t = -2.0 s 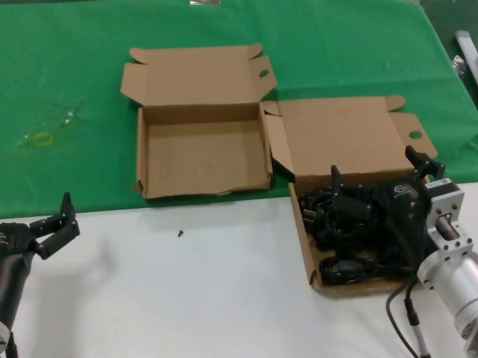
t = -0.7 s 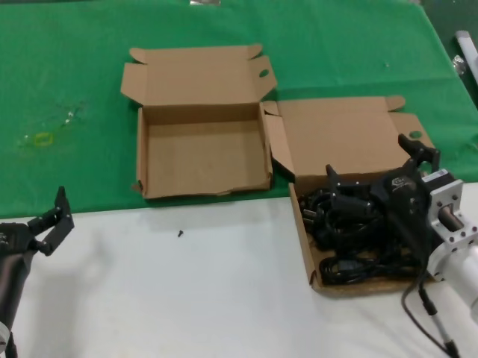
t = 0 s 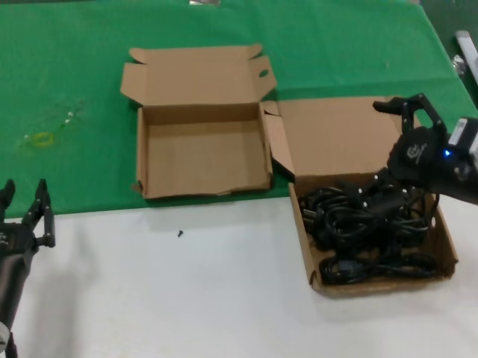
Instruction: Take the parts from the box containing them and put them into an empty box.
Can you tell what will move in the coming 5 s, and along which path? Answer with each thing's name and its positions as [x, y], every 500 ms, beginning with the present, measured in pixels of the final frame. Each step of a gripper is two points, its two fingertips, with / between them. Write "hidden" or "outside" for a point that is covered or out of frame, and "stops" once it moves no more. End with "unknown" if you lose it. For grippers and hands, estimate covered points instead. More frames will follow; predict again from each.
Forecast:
black coiled power cord: [358, 219] [358, 219] [358, 219] [358, 219] [358, 217] [358, 215] [356, 209] [344, 180] [288, 145] [226, 132] [202, 135]
robot's left gripper: [12, 188]/[44, 186] [22, 186]/[35, 185] stops
robot's right gripper: [340, 180]/[377, 108] [374, 234]/[371, 152] [389, 257]/[375, 181] [385, 245]/[373, 176] [379, 235]/[370, 182] [373, 226]/[368, 195] [370, 210]/[369, 198] [359, 182]/[358, 170] [299, 149]/[298, 137] [236, 134]/[236, 122] [209, 136]/[208, 125]

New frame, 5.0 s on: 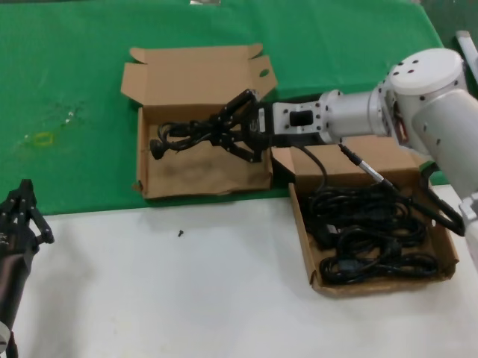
robot's left gripper: [26, 185]/[31, 185] [26, 185]/[31, 185] [26, 185]/[31, 185] [26, 185]/[31, 185] [25, 185]/[32, 185] [16, 187]/[40, 185] [1, 191]/[53, 188] outside/[65, 193] outside/[67, 194] stops
robot's right gripper: [209, 136]/[208, 125] [209, 139]/[208, 126] [208, 146]/[207, 120] [215, 153]/[214, 106] [225, 158]/[227, 95] [232, 165]/[250, 100] [247, 168]/[282, 111] [271, 170]/[321, 124] [304, 171]/[367, 139] [337, 171]/[407, 153] [338, 171]/[408, 153]

